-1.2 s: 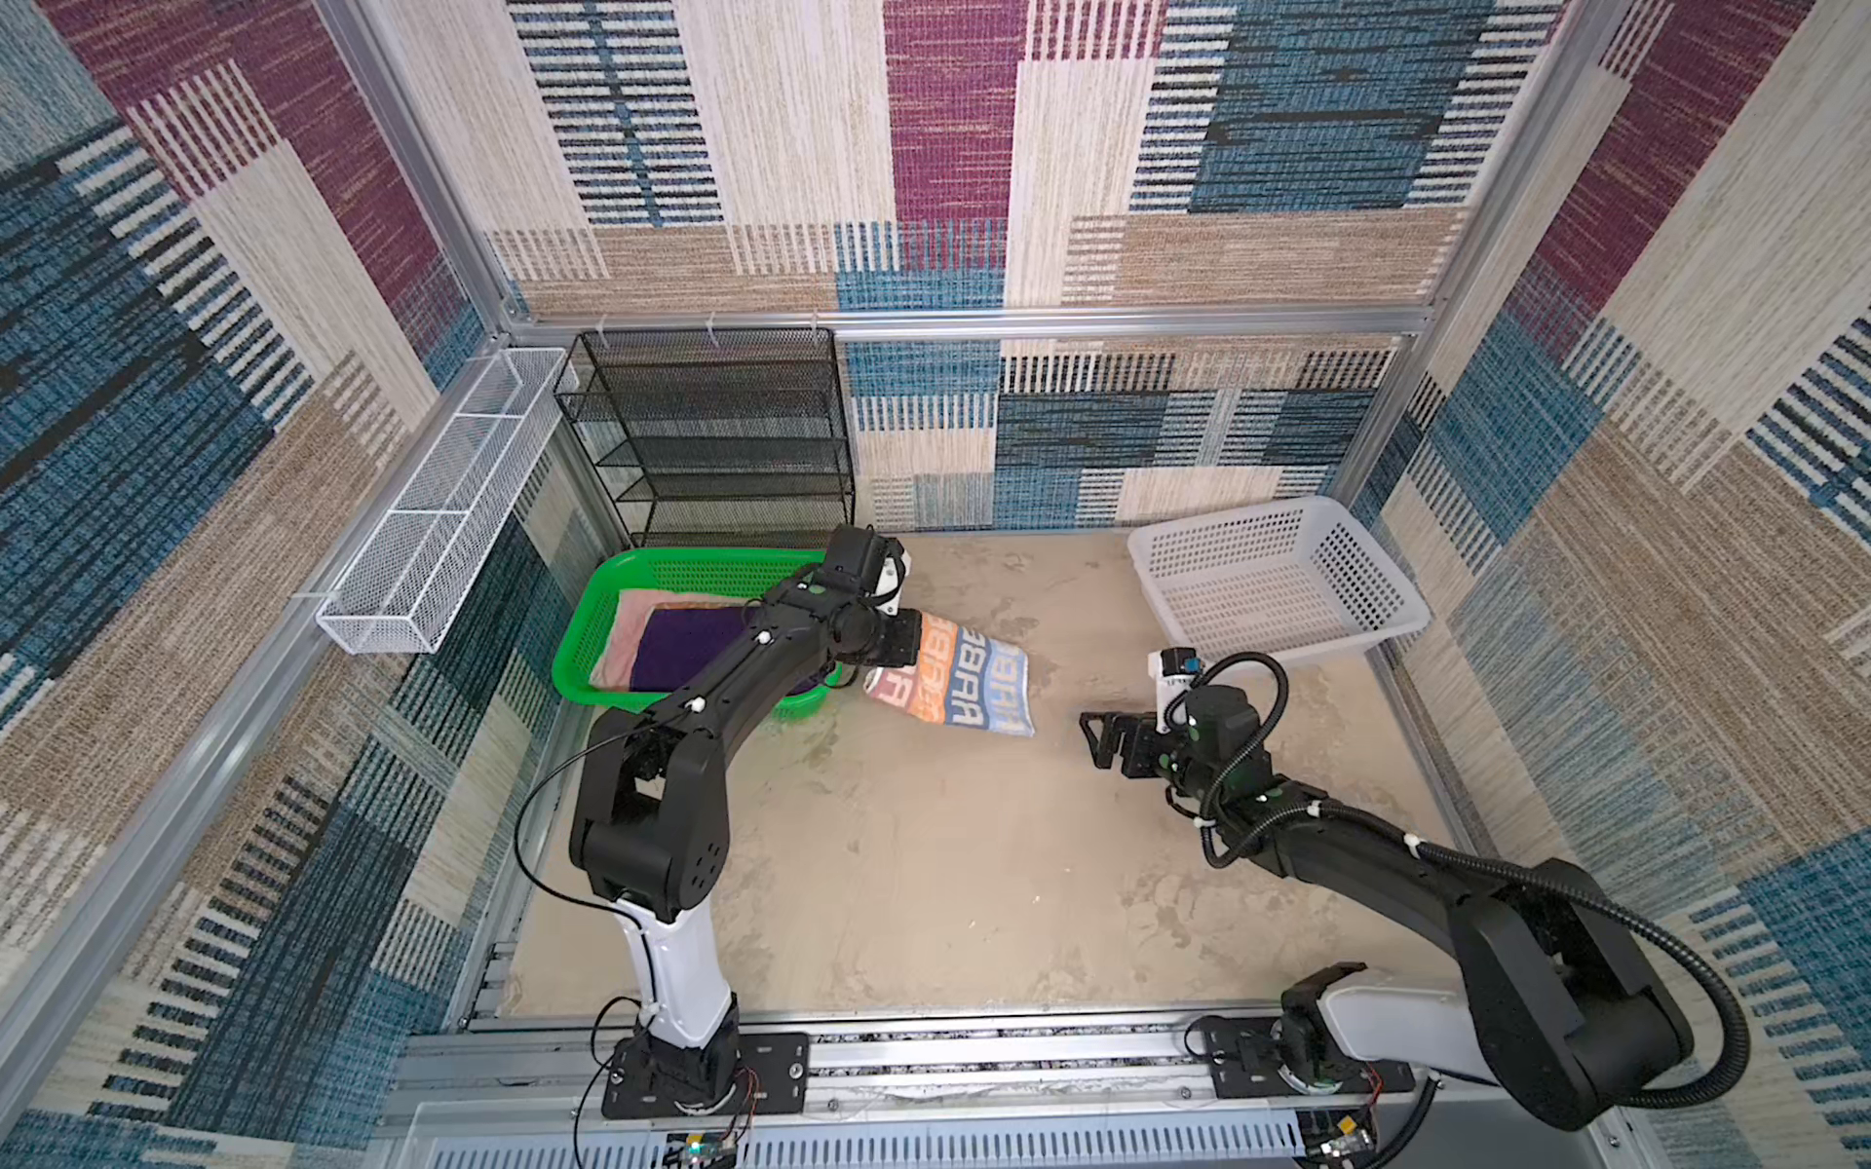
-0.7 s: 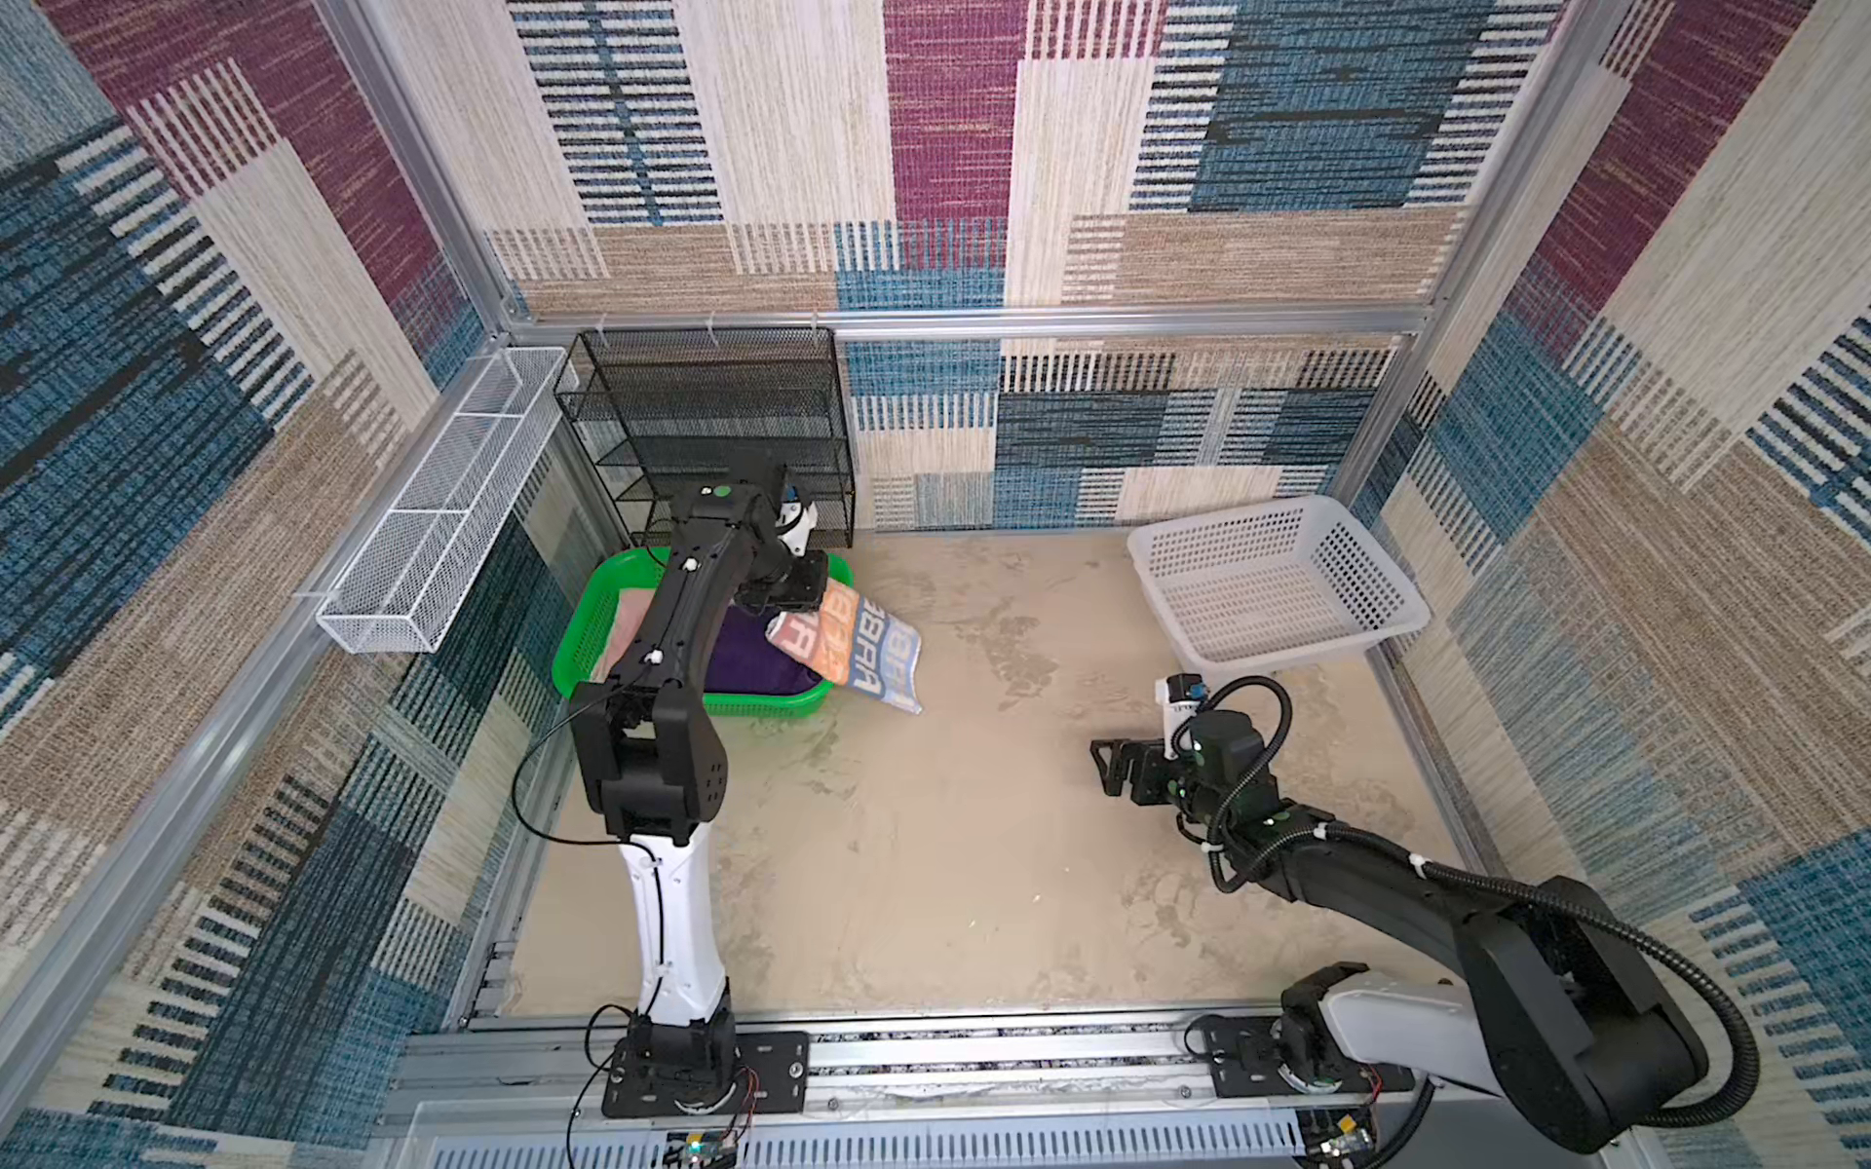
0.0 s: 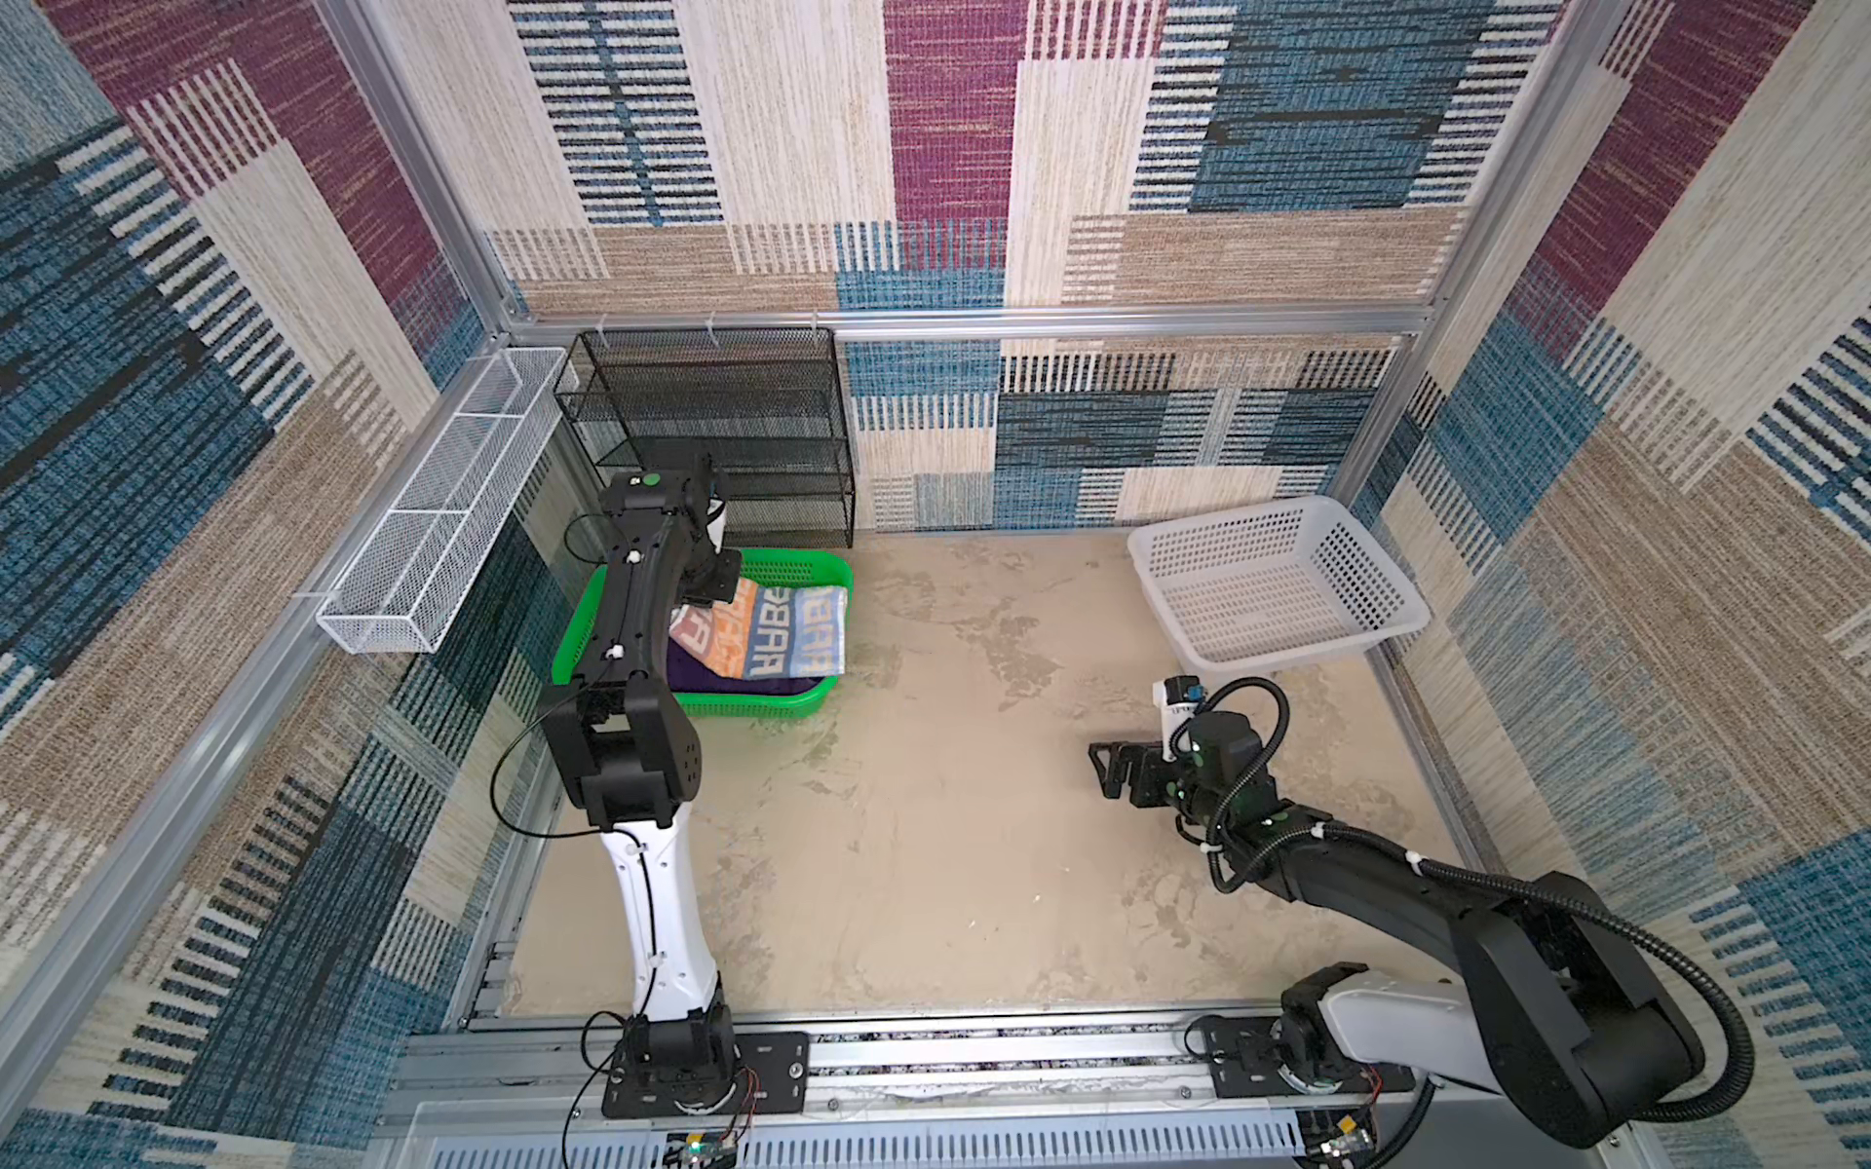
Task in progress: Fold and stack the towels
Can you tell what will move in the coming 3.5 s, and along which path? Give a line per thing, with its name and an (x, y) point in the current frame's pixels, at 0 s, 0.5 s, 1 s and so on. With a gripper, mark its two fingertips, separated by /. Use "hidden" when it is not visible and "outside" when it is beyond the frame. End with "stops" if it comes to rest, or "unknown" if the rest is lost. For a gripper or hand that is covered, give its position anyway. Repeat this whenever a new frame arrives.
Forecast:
robot's left gripper: (701, 602)/(707, 603) (655, 610)/(704, 622) (631, 581)/(706, 598) (727, 643)/(804, 653) (748, 713)/(825, 722) (726, 714)/(802, 719) (711, 713)/(785, 714) (711, 704)/(784, 704)
robot's right gripper: (1092, 750)/(1152, 748) (1086, 746)/(1146, 745) (1085, 747)/(1146, 743) (1102, 716)/(1169, 709) (1152, 705)/(1228, 698) (1179, 682)/(1255, 678) (1183, 673)/(1259, 667) (1210, 680)/(1286, 684)

